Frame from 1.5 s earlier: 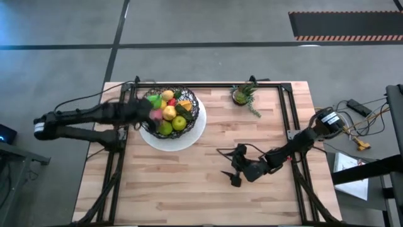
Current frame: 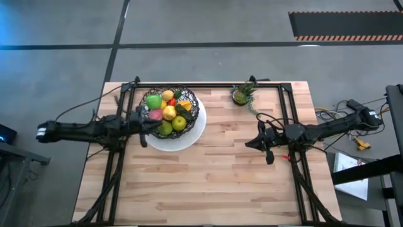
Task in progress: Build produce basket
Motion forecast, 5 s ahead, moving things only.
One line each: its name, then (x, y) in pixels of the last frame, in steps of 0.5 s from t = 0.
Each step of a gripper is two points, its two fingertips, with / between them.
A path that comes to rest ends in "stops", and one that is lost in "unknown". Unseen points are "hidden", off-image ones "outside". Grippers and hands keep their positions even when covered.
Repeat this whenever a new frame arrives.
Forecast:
robot's left gripper: (161, 121)/(161, 122) (156, 130)/(156, 130) (156, 129)/(155, 130) (158, 133)/(158, 133) (159, 136)/(159, 136) (160, 132)/(160, 133) stops
robot's right gripper: (246, 145)/(246, 145) (248, 148)/(248, 148) (259, 143)/(259, 143) (257, 146)/(257, 146) (256, 145)/(256, 145) (254, 141)/(254, 141) stops

